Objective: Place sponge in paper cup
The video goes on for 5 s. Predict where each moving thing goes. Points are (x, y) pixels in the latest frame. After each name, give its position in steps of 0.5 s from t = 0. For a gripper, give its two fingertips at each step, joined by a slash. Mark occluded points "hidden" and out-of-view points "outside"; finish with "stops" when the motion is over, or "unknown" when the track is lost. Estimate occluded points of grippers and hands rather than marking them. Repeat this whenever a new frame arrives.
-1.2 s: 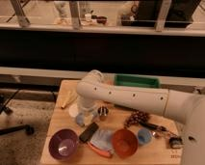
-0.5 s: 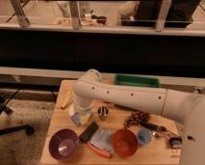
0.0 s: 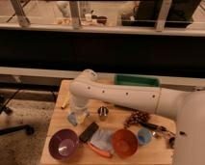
blue sponge: (78, 117) (75, 115) (74, 114) (73, 113) (74, 113) (73, 115) (73, 116) (72, 116) (71, 115) stops
robot's right gripper: (75, 118)/(74, 116) (71, 115)/(70, 114) (71, 114)/(70, 113) (71, 113)/(70, 112) (71, 114)/(70, 112) (70, 116)/(69, 115) (72, 121)/(65, 114) (76, 125)/(61, 109) (76, 124)/(60, 108) (75, 123)/(60, 107) (76, 119)/(62, 103)

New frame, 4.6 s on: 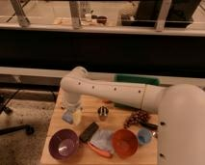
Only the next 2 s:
robot's right gripper: (75, 123)/(60, 107) (76, 119)/(62, 102) (79, 117)/(66, 99) (83, 114)/(71, 97) (87, 113)/(74, 96)

